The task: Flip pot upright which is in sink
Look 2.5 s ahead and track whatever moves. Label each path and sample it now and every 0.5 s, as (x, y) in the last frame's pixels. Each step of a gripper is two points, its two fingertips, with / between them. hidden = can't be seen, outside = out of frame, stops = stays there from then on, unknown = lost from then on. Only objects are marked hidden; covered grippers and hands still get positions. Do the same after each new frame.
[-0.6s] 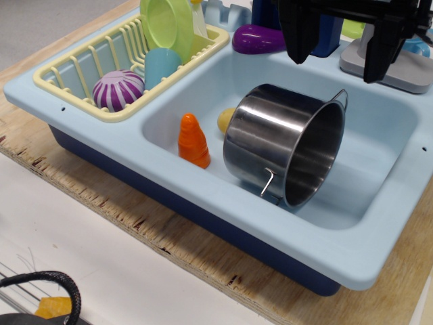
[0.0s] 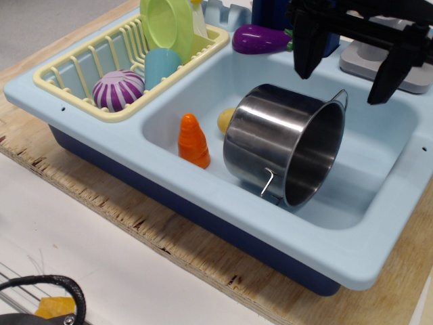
stainless steel pot: (284, 144) (284, 144) (284, 144) (282, 142) (305, 150) (329, 159)
black robot gripper: (304, 77)/(375, 103) (297, 105)/(359, 138) (284, 100)/(342, 135) (261, 96)/(321, 128) (261, 109)/(303, 130) (266, 123)/(290, 133)

